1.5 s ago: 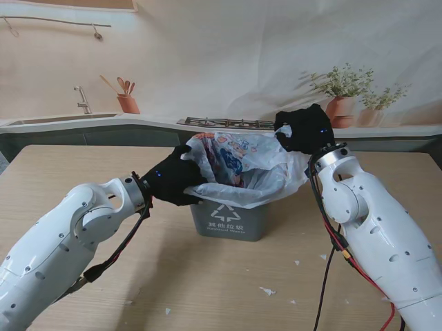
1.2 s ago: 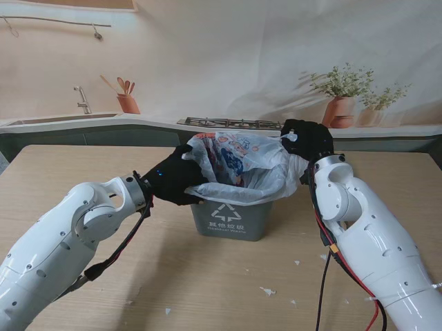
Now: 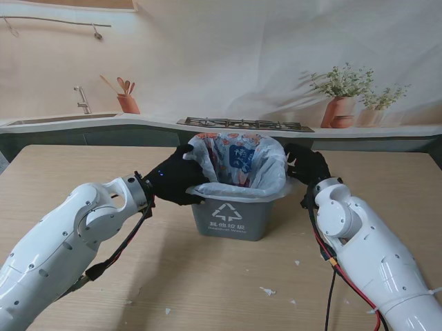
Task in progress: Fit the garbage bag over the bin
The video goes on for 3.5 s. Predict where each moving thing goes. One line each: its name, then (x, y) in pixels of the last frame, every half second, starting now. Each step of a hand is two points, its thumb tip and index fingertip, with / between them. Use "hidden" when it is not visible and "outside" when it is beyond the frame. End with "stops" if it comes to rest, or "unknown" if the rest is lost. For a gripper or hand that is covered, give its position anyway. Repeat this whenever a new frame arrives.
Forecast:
left hand: (204, 202)/(209, 181) (204, 203)/(209, 181) (204, 207)/(213, 178) (203, 210)/(221, 161) (183, 178)/(184, 123) (163, 181)/(154, 137) (160, 199)/(149, 164) (166, 212)/(157, 180)
right hand: (288, 170)/(288, 159) (289, 154)/(293, 140) (291, 141)/(298, 125) (294, 142)/(301, 125) (302, 149)/(304, 128) (302, 173)/(301, 147) (297, 193)/(296, 168) (297, 198)/(295, 175)

